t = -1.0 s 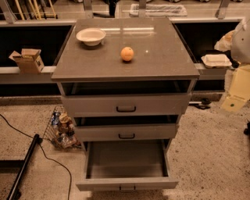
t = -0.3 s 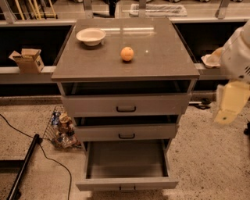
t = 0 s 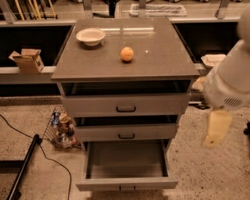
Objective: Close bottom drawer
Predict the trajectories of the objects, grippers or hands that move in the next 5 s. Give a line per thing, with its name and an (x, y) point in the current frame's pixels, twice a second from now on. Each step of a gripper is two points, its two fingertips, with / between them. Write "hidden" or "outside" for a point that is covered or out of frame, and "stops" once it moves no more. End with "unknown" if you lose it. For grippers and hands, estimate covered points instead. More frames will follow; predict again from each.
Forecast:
robot gripper with yellow fingers: (193, 87)/(205, 147) (182, 108)/(198, 164) (172, 126)/(189, 176) (164, 143)/(180, 186) (158, 157)/(174, 195) (158, 160)/(172, 197) (157, 164)/(171, 198) (154, 173)/(168, 198) (153, 182)/(166, 198) (154, 194)/(160, 198) (154, 198)/(157, 198)

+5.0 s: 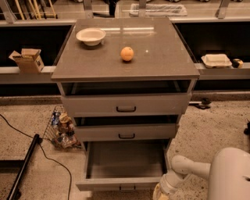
gray drawer with black handle: (127, 165) (127, 165) (127, 165) (127, 165) (127, 165) (127, 163) (127, 159) (127, 157) (127, 155) (126, 153) (126, 151)
robot gripper with yellow fingers: (154, 198)/(157, 198) (154, 198)/(156, 198) (152, 195)/(155, 198) (152, 195)/(155, 198) (152, 195)/(155, 198) (150, 187)/(160, 198) (149, 176)/(163, 198) (148, 173)/(159, 197) (148, 174)/(152, 187) (149, 172)/(150, 179) (148, 165)/(152, 179)

